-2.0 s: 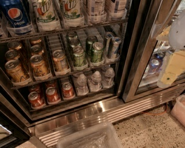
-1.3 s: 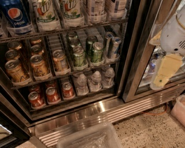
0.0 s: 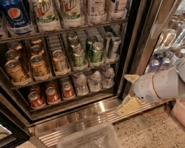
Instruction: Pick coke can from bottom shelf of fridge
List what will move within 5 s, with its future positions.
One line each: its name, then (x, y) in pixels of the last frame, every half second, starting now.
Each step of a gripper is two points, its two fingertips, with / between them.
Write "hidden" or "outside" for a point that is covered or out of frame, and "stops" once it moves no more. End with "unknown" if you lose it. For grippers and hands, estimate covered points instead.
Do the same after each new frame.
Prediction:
robot gripper: (116, 114)/(125, 76) (110, 114)/(118, 75) (108, 115)/(115, 74) (95, 123)/(106, 81) (82, 128)/(96, 86) (71, 132)/(88, 91) (62, 136)/(80, 96) (56, 137)/(75, 98) (51, 138)/(71, 101) (49, 137)/(70, 101) (47, 136)/(68, 101)

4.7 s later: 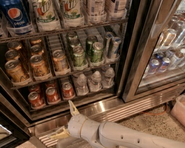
robot gripper: (48, 136)/(70, 101) (46, 136)/(67, 102) (45, 133)/(65, 102) (46, 126)/(63, 102) (45, 119)/(59, 102) (46, 113)/(56, 103) (44, 112)/(56, 102) (42, 113)/(57, 101) (43, 111)/(57, 100) (45, 109)/(58, 100) (45, 107)/(58, 98)

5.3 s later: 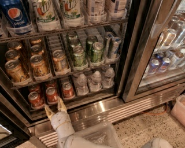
robot gripper: (45, 106)/(59, 97) (47, 102)/(60, 94) (47, 101)/(60, 93) (47, 100)/(60, 91) (46, 100)/(61, 91) (46, 100)/(61, 90) (45, 102)/(61, 90) (45, 101)/(60, 89) (45, 100)/(59, 90) (44, 100)/(58, 91) (44, 100)/(57, 91)

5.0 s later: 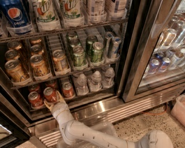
red coke can: (50, 95) (50, 96) (49, 94) (50, 93) (51, 92) (50, 103) (57, 111) (68, 114) (74, 113) (77, 112) (80, 110)
red coke can: (51, 86) (51, 86) (52, 86) (52, 86) (53, 88) (53, 93) (53, 95) stops
robot gripper: (44, 100)/(57, 91) (44, 101)/(56, 91) (44, 99)/(55, 89) (44, 97)/(56, 87) (45, 98)/(56, 85) (43, 110)/(54, 95) (50, 120)/(61, 103) (62, 124)/(72, 105) (68, 124)/(78, 104) (71, 122)/(81, 102) (73, 120)/(84, 100)

